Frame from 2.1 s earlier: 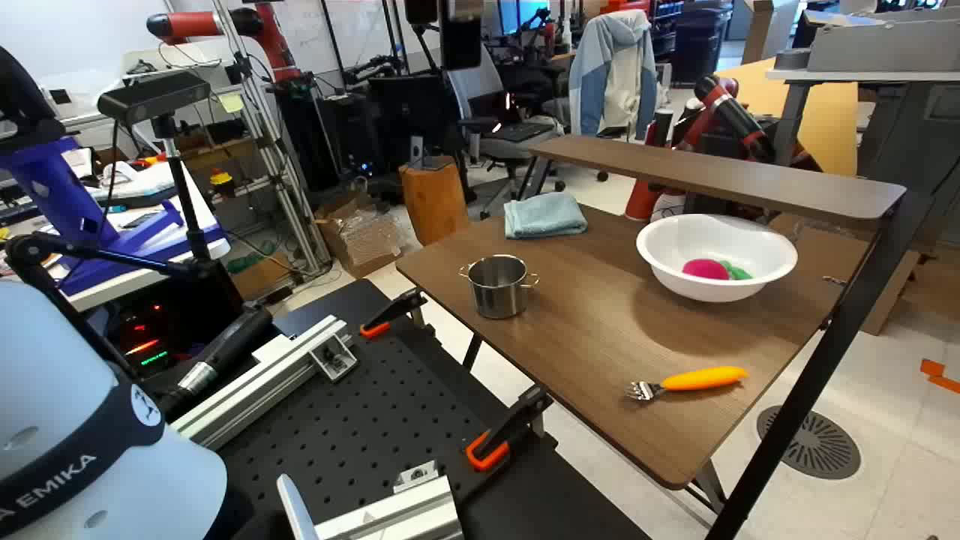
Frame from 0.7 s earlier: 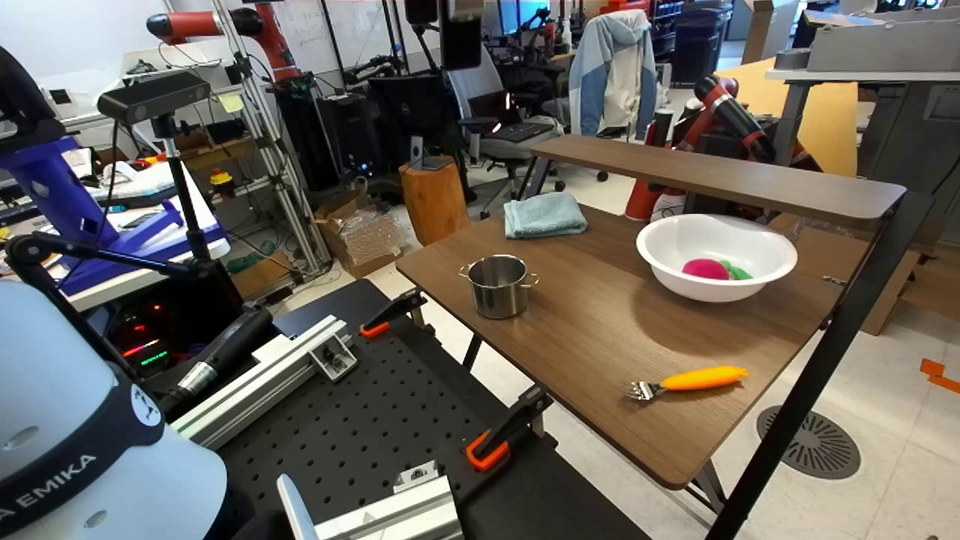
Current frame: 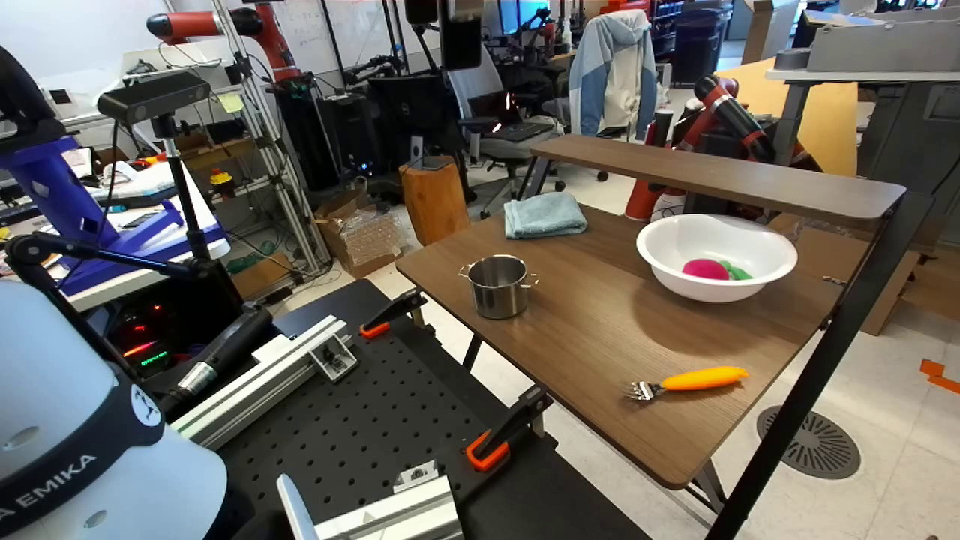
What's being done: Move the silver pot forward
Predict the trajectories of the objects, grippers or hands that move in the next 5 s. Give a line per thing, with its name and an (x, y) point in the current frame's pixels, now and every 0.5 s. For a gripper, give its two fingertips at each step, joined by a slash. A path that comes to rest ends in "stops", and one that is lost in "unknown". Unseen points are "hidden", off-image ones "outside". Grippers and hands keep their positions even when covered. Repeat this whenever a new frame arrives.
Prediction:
gripper: (466, 66)/(428, 25) (466, 66)/(428, 25) (466, 66)/(428, 25) (466, 66)/(428, 25) (466, 66)/(428, 25) (465, 68)/(427, 28) (469, 136)/(436, 89) (477, 230)/(451, 187) (471, 290)/(449, 252) (484, 325)/(462, 290) (484, 332)/(459, 303)

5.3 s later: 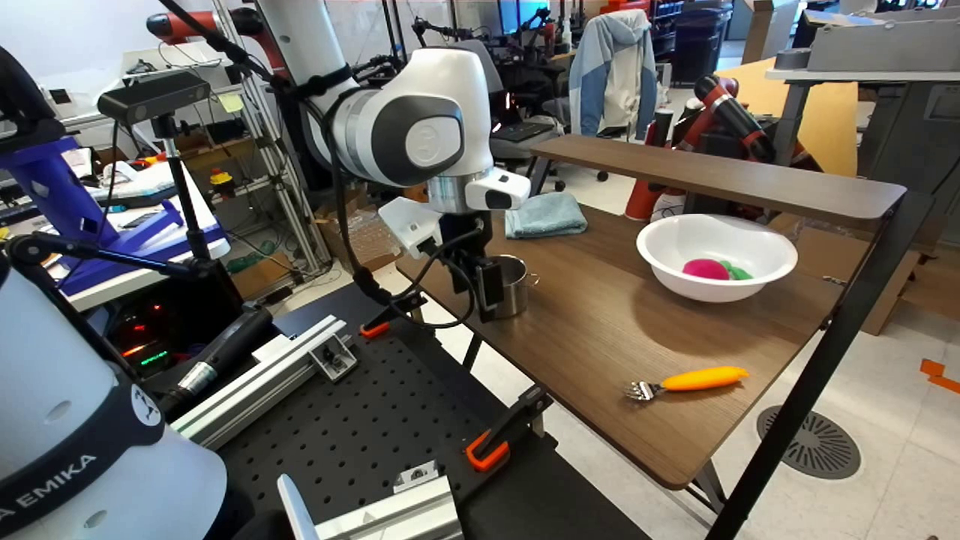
silver pot: (499, 285) (518, 282) (531, 280) (541, 273) (551, 268) (555, 265) stops
gripper: (487, 319)/(461, 293) (509, 297)/(482, 273) (527, 283)/(500, 261) (537, 282)/(509, 261) (553, 264)/(525, 244) (573, 251)/(546, 231) (574, 255)/(547, 235) (573, 255)/(546, 235) (559, 256)/(533, 235) (532, 288)/(508, 265) (546, 284)/(521, 260)

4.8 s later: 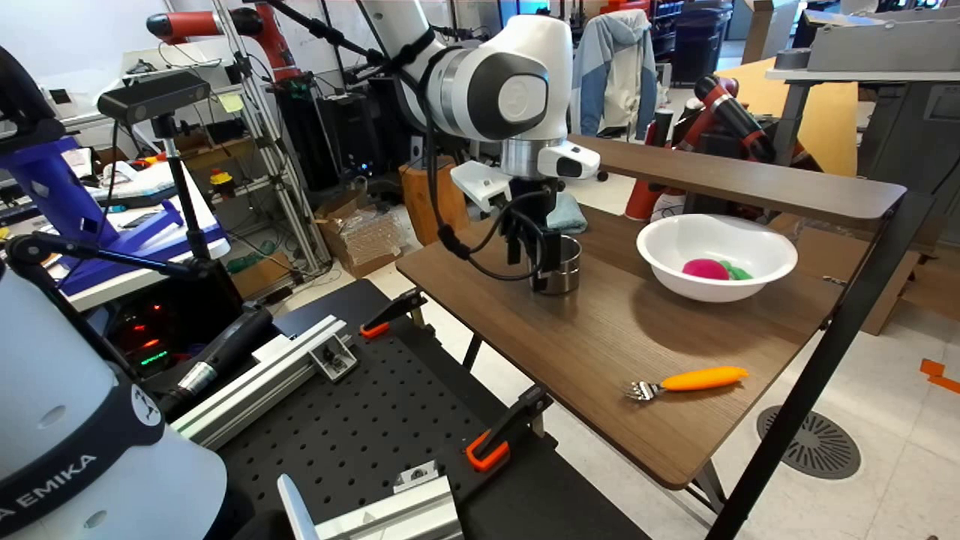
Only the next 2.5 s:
silver pot: (554, 264) (565, 261) (579, 252) (593, 242) stops
gripper: (539, 289)/(514, 265) (556, 282)/(531, 259) (572, 276)/(546, 254) (586, 253)/(560, 232) (591, 247)/(566, 226) (587, 235)/(562, 214)

